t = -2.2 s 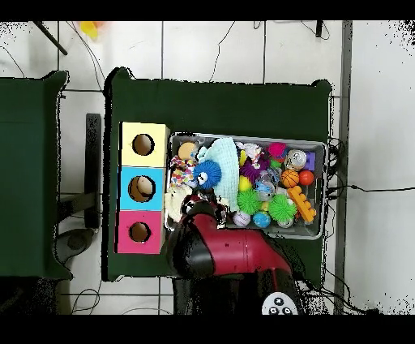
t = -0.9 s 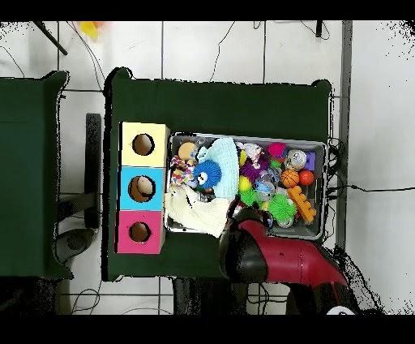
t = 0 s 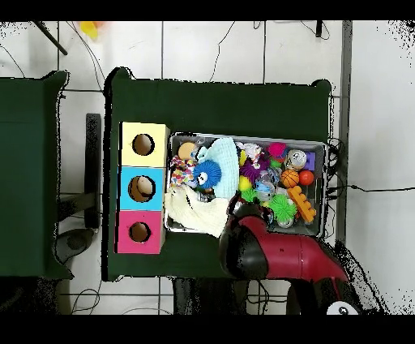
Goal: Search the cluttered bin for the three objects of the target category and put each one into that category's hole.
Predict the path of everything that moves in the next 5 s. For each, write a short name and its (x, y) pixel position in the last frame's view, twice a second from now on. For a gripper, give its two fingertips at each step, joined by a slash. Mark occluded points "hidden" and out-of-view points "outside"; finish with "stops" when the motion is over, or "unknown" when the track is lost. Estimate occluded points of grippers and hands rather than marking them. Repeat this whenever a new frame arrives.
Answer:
long orange building block: (302, 204) (302, 204) (302, 204) (302, 204) (302, 204) (302, 204) (302, 204) (303, 205) (305, 207) (306, 208) (308, 210)
gripper: (246, 193)/(259, 198) (246, 193)/(259, 198) (265, 190)/(278, 195) (275, 190)/(287, 195) (273, 184)/(285, 189) (275, 178)/(287, 182) (282, 187)/(293, 190) (284, 195)/(295, 198) (290, 198)/(302, 201) (292, 197)/(304, 199) (292, 201)/(305, 203)

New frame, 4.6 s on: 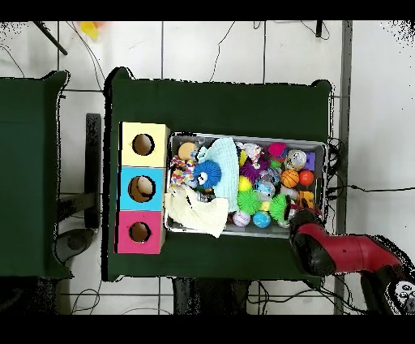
gripper: (292, 198)/(304, 200) (293, 202)/(305, 204) (295, 206)/(307, 208) (303, 211)/(315, 213) (301, 224)/(313, 226) (291, 224)/(303, 226) (299, 224)/(299, 224) (300, 224)/(300, 224) (299, 223)/(299, 223) (296, 224)/(296, 224) (282, 216)/(295, 218)

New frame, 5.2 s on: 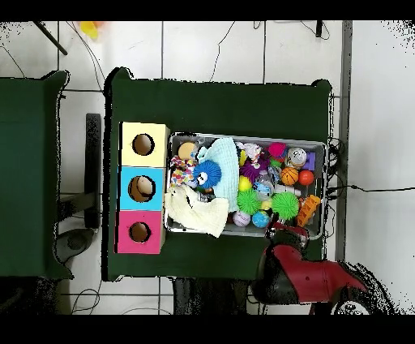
gripper: (283, 215)/(296, 217) (286, 206)/(299, 210) (283, 202)/(296, 205) (282, 199)/(294, 202) (283, 200)/(295, 202) (287, 201)/(299, 204) (290, 200)/(301, 203) (289, 201)/(301, 203) (290, 201)/(301, 204) (290, 200)/(301, 202) (293, 199)/(301, 201)

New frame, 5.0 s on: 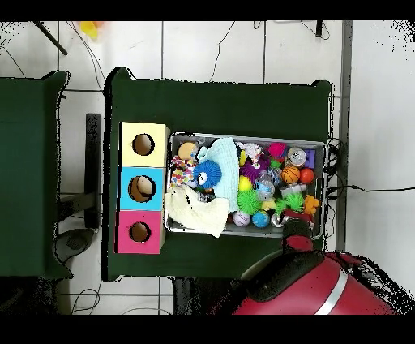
green spiky ball: (290, 206) (290, 206) (290, 207) (288, 219) (275, 229) (255, 225) (244, 218) (231, 215) (216, 214) (211, 216) (210, 224)
long orange building block: (311, 207) (311, 207) (312, 209) (312, 214) (305, 212) stops
small plush tiger: hidden hidden hidden (298, 214) (285, 223) (265, 225) (255, 220) (242, 217) (226, 215) (219, 211) (217, 210)
gripper: (294, 199)/(301, 201) (299, 199)/(300, 199) (299, 201)/(299, 201) (297, 215)/(297, 215) (280, 228)/(280, 228) (260, 225)/(260, 225) (250, 218)/(250, 218) (237, 211)/(237, 211) (220, 211)/(221, 211) (217, 215)/(217, 216) (216, 225)/(216, 225)

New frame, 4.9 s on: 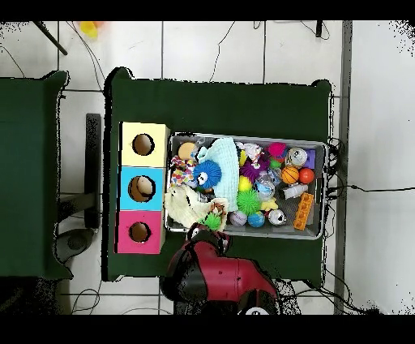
green spiky ball: (210, 223) (211, 228) (217, 228) (231, 228) (235, 223) (235, 216) stops
gripper: (216, 222)/(216, 222) (215, 229)/(216, 229) (222, 228)/(223, 228) (236, 228)/(236, 228) (238, 221)/(250, 227) (231, 215)/(244, 220) (230, 211)/(242, 216) (224, 210)/(237, 215) (213, 215)/(226, 219) (207, 216)/(219, 219) (208, 217)/(219, 220)

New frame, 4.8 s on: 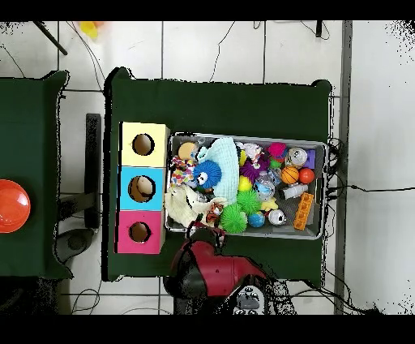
gripper: (206, 216)/(218, 219) (211, 219)/(222, 223) (217, 222)/(222, 224) (219, 222)/(219, 222) (211, 222)/(211, 222) (202, 218)/(202, 218) (199, 215)/(199, 215) (193, 212)/(205, 216) (200, 210)/(212, 215) (211, 209)/(223, 215) (214, 208)/(226, 214)

